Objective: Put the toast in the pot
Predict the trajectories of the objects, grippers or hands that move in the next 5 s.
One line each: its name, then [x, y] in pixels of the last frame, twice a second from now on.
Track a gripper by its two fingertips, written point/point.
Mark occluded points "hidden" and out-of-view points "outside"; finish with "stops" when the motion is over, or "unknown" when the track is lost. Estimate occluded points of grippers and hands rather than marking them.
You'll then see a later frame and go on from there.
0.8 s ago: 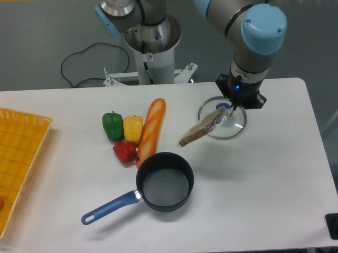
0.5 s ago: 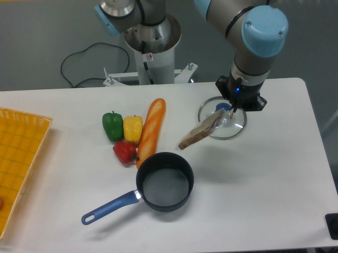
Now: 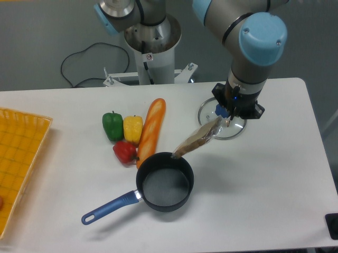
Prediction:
plastic-wrapped toast slice: [198, 139] [189, 146] [180, 152] [171, 159] [166, 161] [165, 165] [168, 169] [169, 169] [168, 171] stops
gripper: [233, 115]/[233, 115] [224, 125]/[224, 125] [213, 130]/[213, 130] [203, 138]/[203, 138] [196, 146]/[196, 146] [195, 148]/[195, 148] [198, 149]/[198, 149] [199, 150]/[199, 150] [197, 152]/[197, 152] [196, 155]/[196, 155] [195, 155]/[195, 155]

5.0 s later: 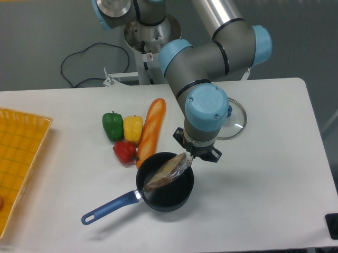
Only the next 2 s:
plastic-wrapped toast slice: [168, 172] [169, 177] [170, 181] stops
gripper: [195, 155]/[195, 155] [191, 159]/[191, 159] [201, 166]/[181, 152] [204, 164]/[178, 147] [217, 152]/[191, 134]

